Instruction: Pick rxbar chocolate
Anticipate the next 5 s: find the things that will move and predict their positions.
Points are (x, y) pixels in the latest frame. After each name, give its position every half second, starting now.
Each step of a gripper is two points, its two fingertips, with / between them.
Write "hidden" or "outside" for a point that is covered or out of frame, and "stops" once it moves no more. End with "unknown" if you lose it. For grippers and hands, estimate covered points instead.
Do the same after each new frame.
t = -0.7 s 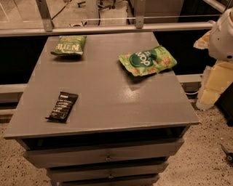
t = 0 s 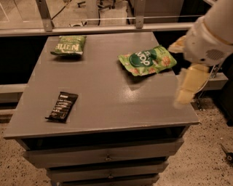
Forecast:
black chocolate RXBAR: (63, 107) (63, 107) (63, 107) (63, 107) (63, 107) (63, 107) (62, 109) (62, 110) (62, 108) (66, 97) (71, 80)
robot gripper: (179, 106)/(169, 49) (140, 111)/(130, 57) (110, 116)/(100, 63) (84, 121)/(76, 68) (66, 128)/(61, 76) (61, 133)/(58, 83) (58, 131)/(57, 92) (57, 125)/(56, 98) (56, 121)/(55, 99) (60, 111)/(60, 88) (65, 94)/(65, 71)

